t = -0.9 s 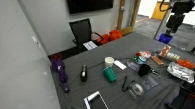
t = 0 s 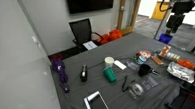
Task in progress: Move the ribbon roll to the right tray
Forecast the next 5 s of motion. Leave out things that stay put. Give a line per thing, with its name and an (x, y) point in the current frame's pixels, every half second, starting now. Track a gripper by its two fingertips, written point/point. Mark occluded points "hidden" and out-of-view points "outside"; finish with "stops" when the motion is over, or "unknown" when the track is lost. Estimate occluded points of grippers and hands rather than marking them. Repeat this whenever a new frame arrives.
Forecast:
gripper: (173, 32)/(168, 34) (173, 32)/(168, 34) (171, 34)/(166, 36) (162, 48)/(157, 50) (156, 60)/(151, 64) (152, 67)/(146, 72) (152, 67)/(146, 72) (150, 76)/(143, 81) (145, 81)/(138, 85) (143, 83)/(137, 87) (142, 85)/(135, 89)

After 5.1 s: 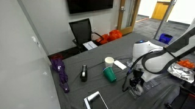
white ribbon roll: (137, 89) (137, 89) (136, 90) (138, 85) (147, 80) (156, 77) (156, 77) (153, 80) (150, 82) (149, 83) (149, 83)
gripper: (141, 85)/(134, 89) (139, 88)/(134, 91) (138, 88)/(135, 90) (140, 84)/(137, 85) (146, 78)/(144, 80) (160, 75)/(157, 77) (161, 74)/(158, 77) (156, 77)/(154, 80) (154, 78)/(150, 81) (155, 75)/(147, 82) (153, 74)/(145, 80)

